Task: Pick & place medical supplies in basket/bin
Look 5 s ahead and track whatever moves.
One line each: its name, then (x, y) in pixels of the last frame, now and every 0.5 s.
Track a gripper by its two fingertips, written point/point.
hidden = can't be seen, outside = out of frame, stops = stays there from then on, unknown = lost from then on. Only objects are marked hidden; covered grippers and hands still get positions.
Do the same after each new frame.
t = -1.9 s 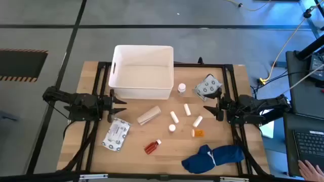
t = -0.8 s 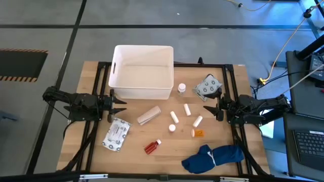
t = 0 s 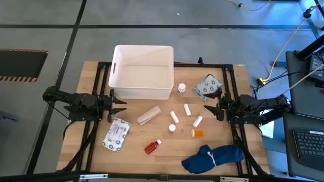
white pill bottle: (182, 89) (182, 89) (182, 89) (182, 89) (182, 89) (182, 89) (182, 89) (182, 89) (181, 89) (176, 78) (167, 59)
robot's left gripper: (127, 104)/(127, 109) (127, 104)/(127, 109) (127, 104)/(127, 108) (127, 110)/(126, 114) (126, 114)/(124, 118) (127, 110)/(126, 114) stops
robot's right gripper: (204, 106)/(204, 95) (205, 104)/(204, 96) (206, 94)/(206, 89) (210, 86)/(211, 83) (196, 84)/(203, 76) (180, 86)/(187, 79) (180, 88)/(184, 79) (178, 91)/(183, 83) (179, 89)/(182, 85) (184, 85)/(187, 80) (177, 52)/(181, 47)

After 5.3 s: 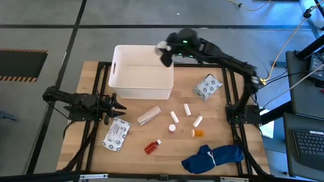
white pill bottle: (161, 48) (150, 60) (149, 65) hidden hidden hidden (151, 69) stops
pink bottle with white cap: (172, 129) (172, 129) (172, 129) (172, 129) (172, 129) (172, 129) (172, 129) (172, 129) (172, 129) (172, 129) (170, 121)
robot's right gripper: (157, 49)/(161, 44) (145, 67)/(148, 62) (148, 68)/(152, 64) (149, 68)/(153, 64) (148, 69)/(154, 64) (148, 66)/(154, 60) (158, 72)/(161, 62) (185, 99)/(188, 88) (181, 121)/(181, 110) (172, 132)/(172, 122) (172, 132)/(171, 124)

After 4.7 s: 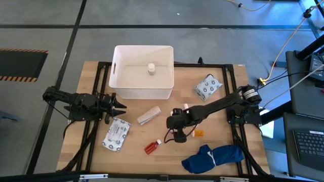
pink bottle with white cap: (172, 129) (169, 116) (166, 104) (163, 91) hidden hidden hidden hidden hidden hidden hidden
robot's right gripper: (172, 133)/(172, 123) (171, 131)/(171, 126) (170, 131)/(170, 125) (163, 91)/(164, 84) (151, 64)/(153, 59) (154, 79)/(155, 74) (155, 81)/(157, 76) (154, 72)/(157, 69) stops

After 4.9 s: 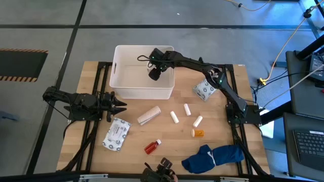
orange pill bottle with white cap: (197, 133) (197, 133) (197, 133) (197, 133) (197, 133) (197, 133) hidden hidden hidden hidden (149, 116)
robot's right gripper: (155, 72)/(158, 68) (154, 72)/(159, 67) (149, 67)/(155, 61) (151, 88)/(156, 81) (180, 118)/(187, 112) (199, 134)/(199, 125) (197, 139)/(197, 131) (198, 139)/(198, 131) (194, 140)/(195, 133) (188, 141)/(188, 135) (157, 129)/(158, 123)

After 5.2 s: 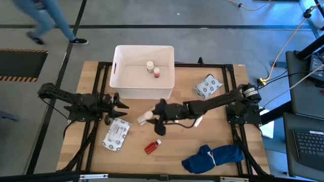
orange pill bottle with white cap: (149, 116) (144, 106) (142, 102) (142, 102) (142, 105) (142, 105) (142, 107) (142, 110) (142, 114) (143, 115) (144, 116)
robot's left gripper: (130, 109)/(128, 114) (132, 107)/(130, 114) (140, 105)/(140, 113) (147, 105)/(146, 113) (148, 104)/(147, 113) (148, 106)/(147, 112) (148, 107)/(147, 114) (147, 112)/(145, 119) (146, 116)/(144, 122) stops
robot's right gripper: (146, 120)/(147, 114) (138, 107)/(139, 101) (137, 104)/(138, 98) (137, 104)/(138, 98) (138, 108)/(139, 102) (138, 108)/(139, 102) (138, 113)/(139, 104) (139, 116)/(139, 104) (145, 114)/(147, 102) (148, 113)/(150, 102) (144, 119)/(146, 108)

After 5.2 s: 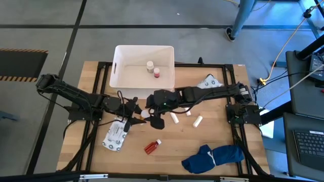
orange pill bottle with white cap: (145, 116) (145, 114) (145, 113) (145, 112) (147, 111) (148, 102) (149, 71) (150, 65) hidden hidden hidden
robot's left gripper: (148, 116)/(147, 122) (149, 115)/(148, 121) (149, 114)/(148, 120) (149, 115)/(147, 122) (145, 114)/(143, 123) (137, 108)/(135, 116) (136, 107)/(133, 116) (136, 104)/(134, 113) (136, 102)/(135, 110) stops
robot's right gripper: (144, 120)/(146, 109) (144, 120)/(146, 109) (144, 118)/(145, 111) (144, 117)/(145, 112) (146, 118)/(148, 112) (147, 107)/(149, 101) (149, 66)/(153, 62) (147, 71)/(150, 67) (147, 78)/(150, 74) (149, 82)/(151, 79) (149, 79)/(152, 76)

